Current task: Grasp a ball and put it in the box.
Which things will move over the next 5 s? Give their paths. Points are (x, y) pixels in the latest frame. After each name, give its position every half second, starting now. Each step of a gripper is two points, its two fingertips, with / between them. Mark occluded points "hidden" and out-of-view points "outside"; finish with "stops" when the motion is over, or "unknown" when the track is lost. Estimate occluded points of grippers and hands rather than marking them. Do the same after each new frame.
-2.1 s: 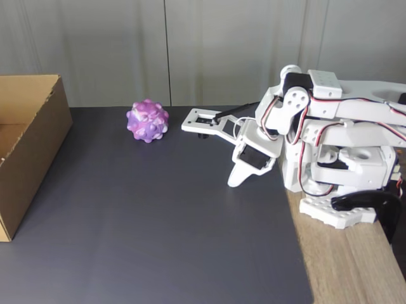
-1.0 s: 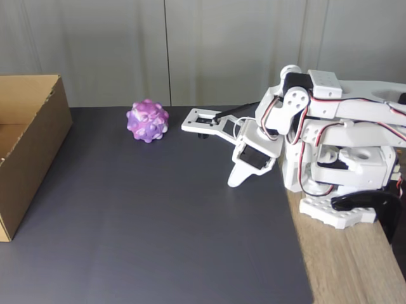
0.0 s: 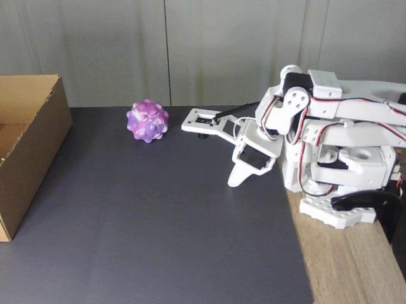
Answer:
gripper: (151, 108)/(151, 108) (151, 108)/(151, 108) (151, 108)/(151, 108) (152, 105)/(152, 106) (151, 76)/(151, 77) (142, 15)/(142, 15) outside outside/(121, 16) (103, 2)/(112, 37) (106, 15)/(114, 48) (103, 27)/(109, 61)

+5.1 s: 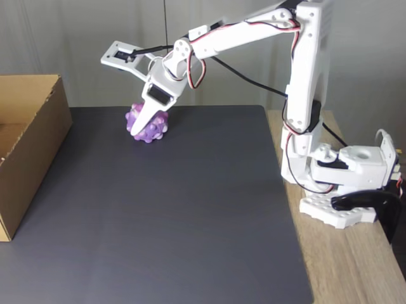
purple and pink bumpy ball: (147, 121) (146, 119) (145, 115) (125, 103) (77, 79) (29, 55) (0, 55) (0, 88) (0, 121) (0, 142) (0, 144)
gripper: (103, 30)/(109, 63) (98, 40)/(101, 59) (98, 37)/(100, 51) outside/(89, 11) outside outside outside outside outside outside outside

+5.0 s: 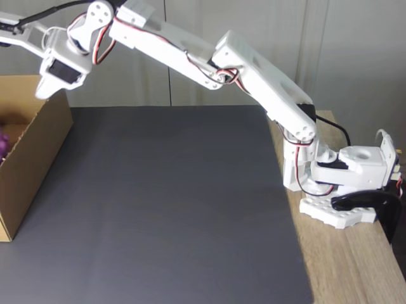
gripper: outside outside outside outside outside (103, 24)/(103, 24) (134, 35)/(134, 35) (147, 52)/(147, 53) (147, 80)/(147, 80) (150, 101)/(150, 101) (151, 107)/(152, 107)

